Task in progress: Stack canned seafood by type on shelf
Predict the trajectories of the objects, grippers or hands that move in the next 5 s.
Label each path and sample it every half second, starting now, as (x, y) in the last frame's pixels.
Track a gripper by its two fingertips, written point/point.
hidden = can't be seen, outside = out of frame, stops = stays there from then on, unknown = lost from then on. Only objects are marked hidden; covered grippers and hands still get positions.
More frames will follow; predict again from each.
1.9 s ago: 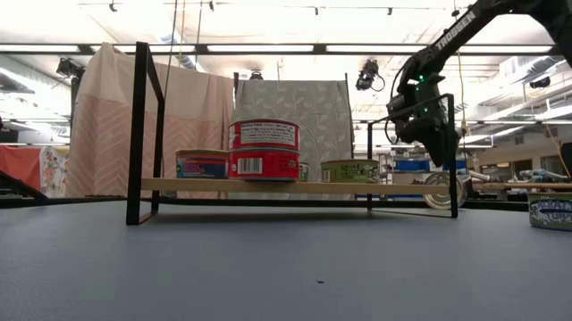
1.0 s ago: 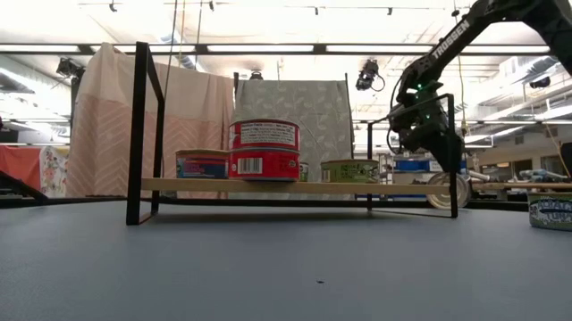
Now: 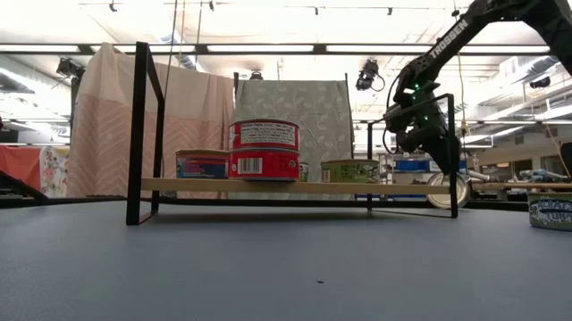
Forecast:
blue and pink salmon can: (448, 191) (443, 191) (442, 191) (444, 191) (444, 191) (442, 190) (422, 176) (374, 91) (348, 27) (353, 11) (375, 9)
robot's right gripper: (445, 173)/(454, 175) (441, 165)/(448, 167) (436, 166)/(447, 167) (430, 172)/(446, 177) (433, 176)/(449, 182) (439, 181)/(448, 185) (421, 164)/(429, 167) (366, 73)/(376, 81) (341, 6)/(352, 24) outside/(389, 8) outside/(402, 9)

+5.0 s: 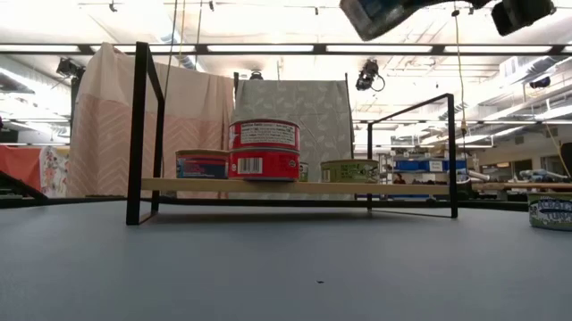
blue and pink salmon can: (375, 9) (355, 54) (341, 101) (348, 136) (340, 144) (334, 149) (332, 155) (332, 156) (330, 153) (331, 155) (331, 163)
robot's right gripper: outside/(402, 9) (355, 30)/(368, 69) (341, 76)/(350, 117) (352, 118)/(362, 153) (336, 123)/(343, 155) (329, 133)/(338, 165) (327, 141)/(336, 171) (324, 129)/(336, 172) (315, 115)/(325, 165) (303, 114)/(309, 162) (302, 109)/(305, 155)

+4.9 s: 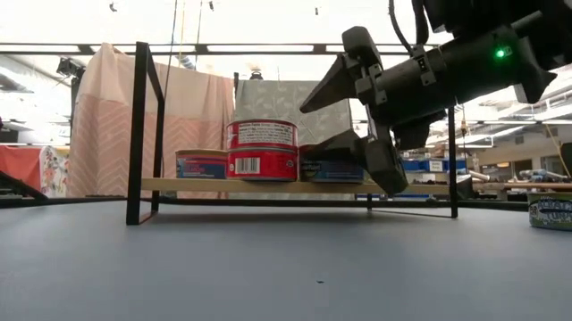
green tuna can: (554, 211) (554, 211) (554, 211) (554, 211) (554, 211) (554, 211) (554, 211) (558, 211) (564, 211) (568, 211) (568, 211)
robot's right gripper: (301, 110)/(304, 156) (304, 123)/(314, 171) (304, 126)/(313, 172) (296, 37)/(307, 89) (389, 43)/(417, 72) (554, 112)/(557, 113) outside outside outside outside outside

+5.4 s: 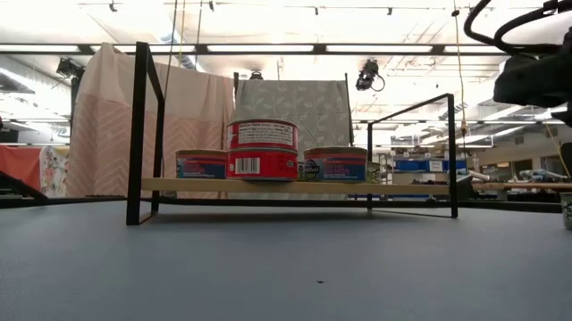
green tuna can: (568, 211) (553, 188) (467, 203) (467, 209) (467, 209) (520, 184) (530, 183) (541, 183) (549, 183) stops
robot's right gripper: outside (562, 221)/(562, 221) (508, 224)/(508, 225) (500, 152)/(500, 152) (504, 191)/(504, 191) (544, 205)/(544, 205) outside (520, 70)/(521, 71) (521, 13)/(510, 33) outside outside/(562, 126)

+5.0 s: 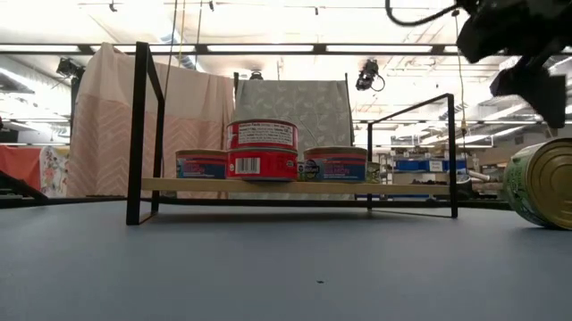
green tuna can: (549, 183) (549, 183) (502, 143) (456, 103) hidden hidden hidden hidden hidden hidden hidden
robot's right gripper: outside/(562, 126) outside/(559, 172) outside/(557, 191) (528, 138)/(516, 155) outside/(371, 16) outside outside outside outside outside outside

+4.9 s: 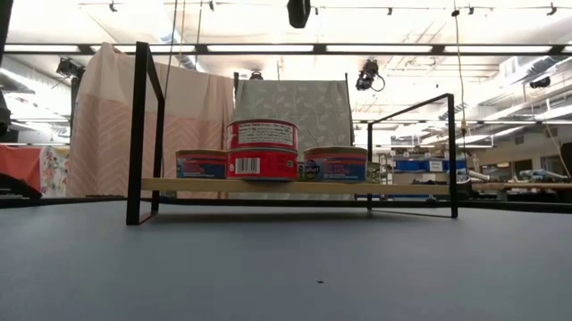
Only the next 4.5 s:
green tuna can: hidden hidden hidden hidden (341, 126) (341, 129) (346, 131) (352, 128) (358, 125) (364, 122)
robot's left gripper: outside outside (332, 58)/(338, 39) (336, 113)/(344, 96) (329, 132)/(338, 116) (330, 135)/(339, 118) (335, 137)/(344, 120) (344, 137)/(351, 120) (350, 137)/(358, 118) (353, 125)/(359, 104)

